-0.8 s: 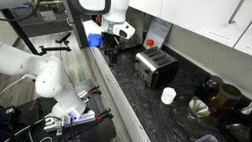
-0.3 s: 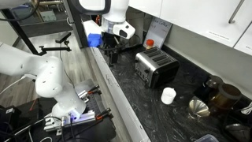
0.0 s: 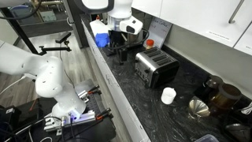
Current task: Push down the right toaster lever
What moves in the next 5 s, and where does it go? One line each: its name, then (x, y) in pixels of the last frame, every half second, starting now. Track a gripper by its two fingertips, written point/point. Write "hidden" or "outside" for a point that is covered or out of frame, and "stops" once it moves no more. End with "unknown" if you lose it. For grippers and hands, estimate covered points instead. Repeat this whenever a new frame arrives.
gripper: (122, 64)/(116, 54) (149, 65)/(141, 55) (153, 67)/(145, 58) (152, 68)/(143, 59) (151, 71)/(143, 62) (149, 72)/(144, 67) (145, 70)/(145, 69) (146, 70)/(146, 70) (146, 72)/(146, 72) stops

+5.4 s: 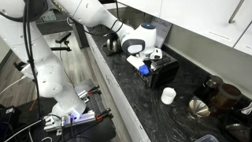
gripper: (145, 75)/(145, 75) (145, 76)/(145, 76) (145, 77)/(145, 77) (145, 78)/(145, 78) (145, 78)/(145, 78) (145, 78)/(145, 78) (145, 78)/(145, 78) (145, 78)/(145, 78) (146, 75)/(145, 75) (145, 66)/(145, 66) (136, 52)/(136, 52)

